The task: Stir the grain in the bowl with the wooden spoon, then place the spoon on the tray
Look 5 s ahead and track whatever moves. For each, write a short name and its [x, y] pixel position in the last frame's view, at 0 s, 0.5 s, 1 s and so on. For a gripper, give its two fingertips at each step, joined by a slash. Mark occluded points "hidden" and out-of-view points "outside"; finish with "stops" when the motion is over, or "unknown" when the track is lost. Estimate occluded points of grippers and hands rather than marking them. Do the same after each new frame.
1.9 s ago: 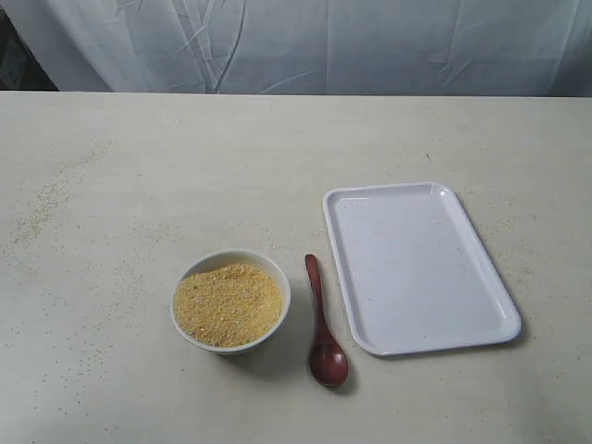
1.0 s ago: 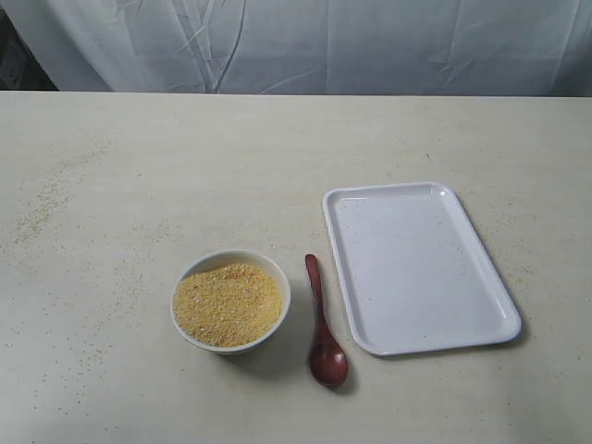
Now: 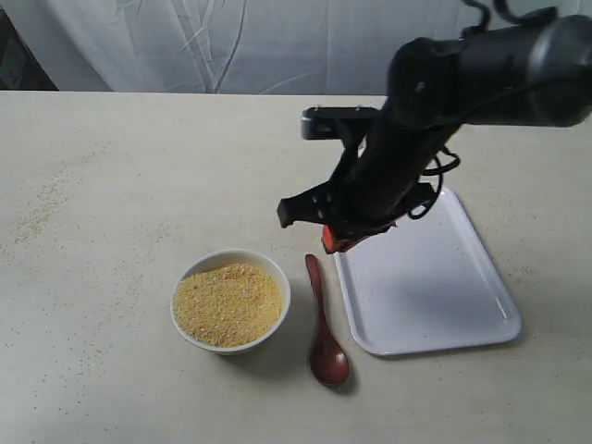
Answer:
dark red wooden spoon: [324, 331] [324, 331] [339, 330] [282, 212] [265, 242] [250, 268] stops
robot's right gripper: [325, 247]/[339, 244] [302, 278]/[333, 270] [312, 280]/[325, 277] [283, 149]/[298, 152] [245, 196]/[259, 200] [264, 207]/[278, 212] [247, 193]/[290, 203] [278, 146]/[278, 146] [258, 138]/[258, 138] [252, 196]/[276, 215] [240, 201]/[259, 213]

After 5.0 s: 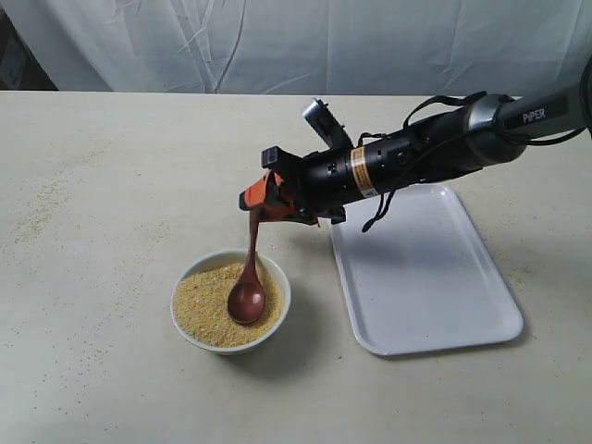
dark red wooden spoon: [251, 270] [260, 253] [216, 161] [204, 224] [211, 234] [207, 225] [207, 229] [220, 236] [217, 243] [214, 246] [217, 249]
robot's right gripper: [240, 201]/[259, 213] [245, 191]/[249, 195] [187, 89]/[192, 90] [161, 196]/[166, 193] [139, 158]/[145, 155] [152, 199]/[158, 197] [167, 183]/[173, 181] [158, 156]/[164, 154] [160, 200]/[166, 198] [176, 163]/[182, 161] [159, 151]/[165, 149]

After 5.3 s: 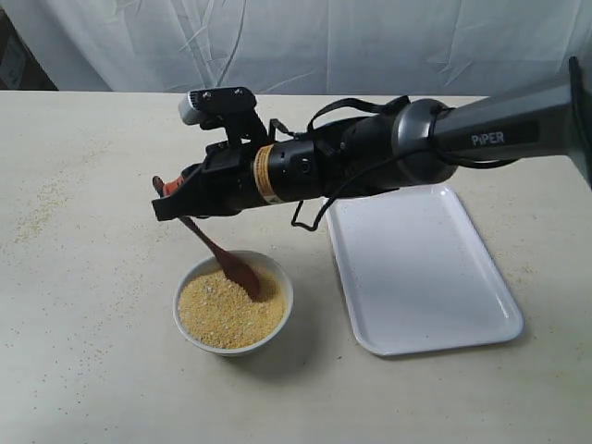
dark red wooden spoon: [218, 251] [218, 227] [215, 228] [212, 243] [203, 258] [198, 258] [203, 271] [194, 252] [216, 254] [209, 240] [211, 195]
robot's right gripper: [164, 195]/[170, 192] [155, 162]/[160, 159] [146, 222]/[151, 219] [160, 190]/[166, 187] [139, 196]/[145, 193] [120, 209]/[126, 206] [154, 221]/[160, 218] [141, 222]/[147, 219] [125, 225]/[131, 221] [139, 196]/[145, 192] [137, 155]/[144, 152]

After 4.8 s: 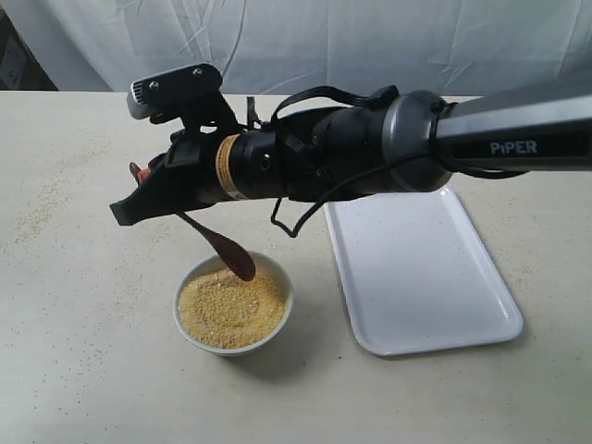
dark red wooden spoon: [204, 232] [220, 140] [464, 157] [453, 193] [430, 246] [443, 249] stops
robot's right gripper: [143, 182]/[149, 179] [165, 73]/[173, 70] [416, 124]/[423, 120] [393, 155]/[399, 156] [383, 206]/[394, 210] [397, 181]/[432, 183] [470, 127]/[471, 127] outside outside outside outside

